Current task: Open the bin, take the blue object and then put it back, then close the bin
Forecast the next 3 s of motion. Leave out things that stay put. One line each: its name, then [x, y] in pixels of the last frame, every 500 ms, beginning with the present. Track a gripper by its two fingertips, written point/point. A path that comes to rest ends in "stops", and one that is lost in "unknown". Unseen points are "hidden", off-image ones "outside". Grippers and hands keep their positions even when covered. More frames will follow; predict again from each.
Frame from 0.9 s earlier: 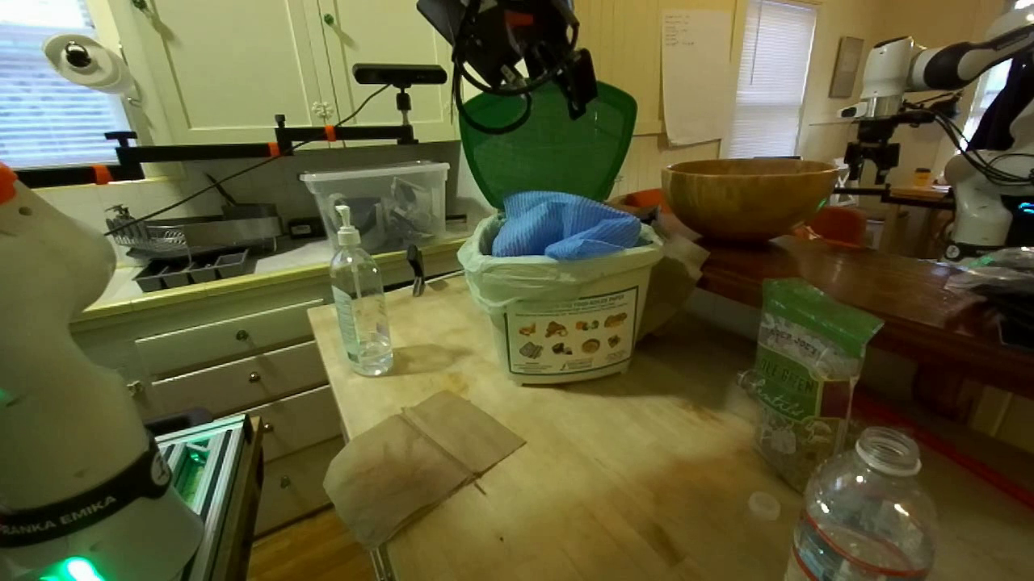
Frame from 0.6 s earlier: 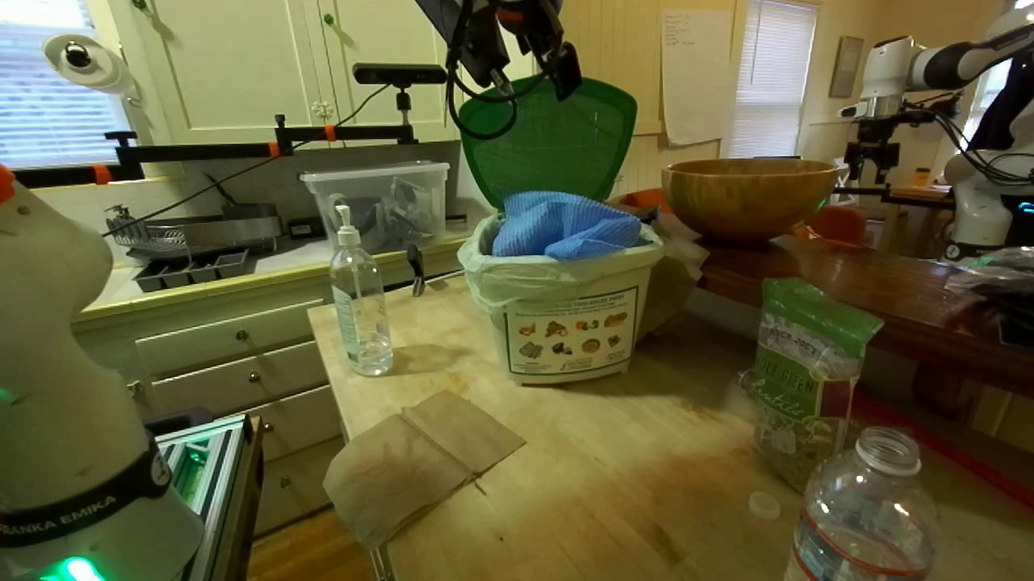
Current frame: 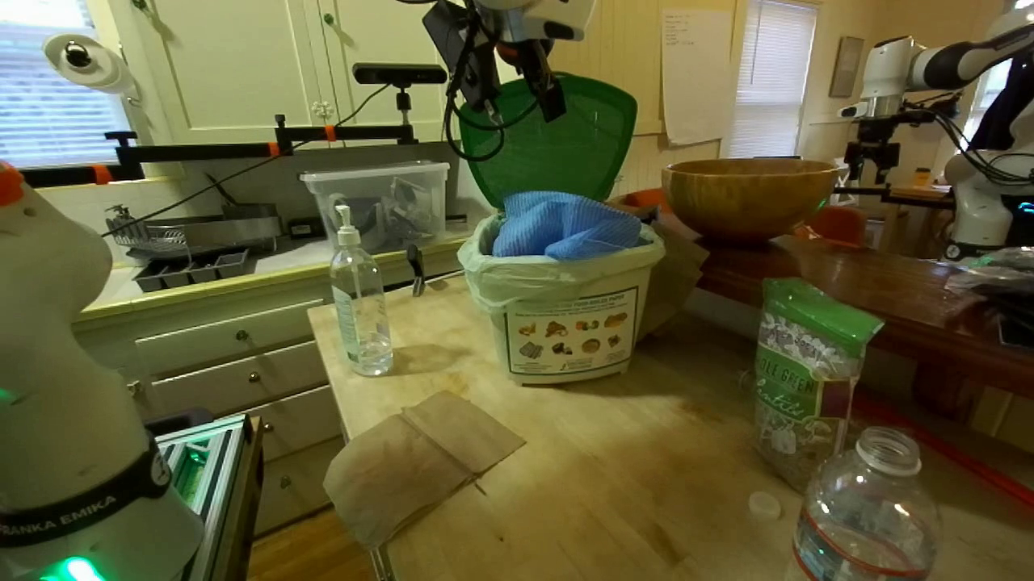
green bin lid: [548, 145] [549, 145] [553, 149] [557, 168] [560, 189] [561, 211] [562, 233]
gripper: [550, 119]/[524, 76] [568, 137]/[544, 99] [576, 135]/[552, 102] [579, 161]/[560, 129] [566, 187]/[553, 154] [547, 203]/[539, 169] [545, 205]/[537, 168]

